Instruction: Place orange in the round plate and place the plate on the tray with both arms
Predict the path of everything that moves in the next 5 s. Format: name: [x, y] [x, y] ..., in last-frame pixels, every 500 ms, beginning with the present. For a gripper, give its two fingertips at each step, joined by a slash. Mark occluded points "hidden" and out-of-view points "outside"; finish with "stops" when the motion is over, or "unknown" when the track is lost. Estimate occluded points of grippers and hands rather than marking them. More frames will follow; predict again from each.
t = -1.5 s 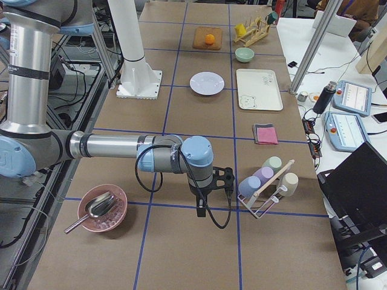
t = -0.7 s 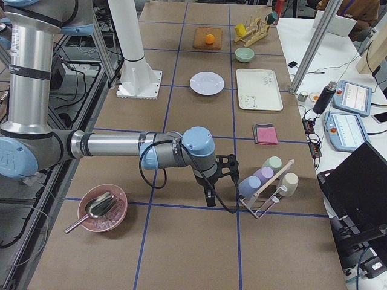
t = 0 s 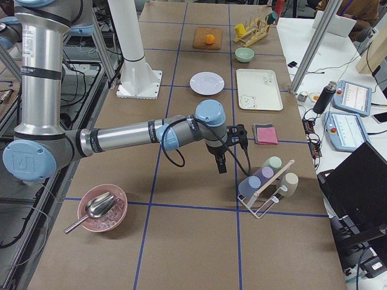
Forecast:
orange: [210, 39] [210, 39] [210, 39] [210, 39] [210, 38] [210, 45] [210, 60] [210, 77] [210, 82] stops
left gripper: [223, 173]/[223, 170] [221, 169]/[220, 166] [219, 165]/[218, 163] [217, 161]/[216, 159] [217, 157]/[216, 155] [213, 144]/[212, 142] [208, 129]/[206, 127] [203, 115]/[201, 113] [197, 106]/[194, 104] [192, 101]/[189, 98] [189, 98]/[187, 95]
right gripper: outside outside outside [207, 42]/[207, 37] [207, 41]/[207, 37] [207, 48]/[207, 43] [207, 64]/[207, 58] [207, 80]/[207, 74] [211, 74]/[211, 69] [215, 63]/[215, 57] outside

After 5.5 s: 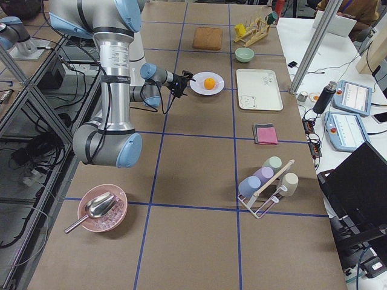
orange: [209, 83] [209, 83] [209, 83] [211, 83] [214, 82] [219, 78] [232, 69] [256, 74] [268, 85] stops
round white plate: [207, 83] [207, 83] [207, 83] [208, 82] [210, 81] [215, 76] [227, 67] [252, 72] [263, 84] stops
left gripper: [186, 95]/[184, 91] [188, 94]/[187, 89] [191, 93]/[190, 87] [195, 90]/[195, 85] [198, 86]/[198, 82] [204, 79]/[204, 76] [216, 68]/[216, 65] [240, 72]/[240, 70] [252, 85]/[252, 83] [248, 93]/[246, 91] [244, 102]/[241, 99]

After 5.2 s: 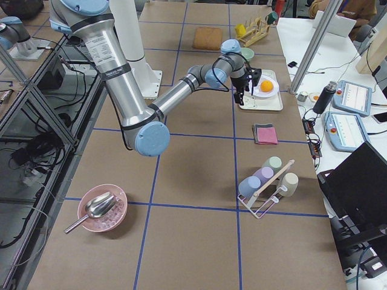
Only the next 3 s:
left gripper: [242, 106]/[239, 103] [234, 140]/[232, 137] [219, 174]/[218, 171] [204, 208]/[204, 205] [200, 215]/[200, 212] stops

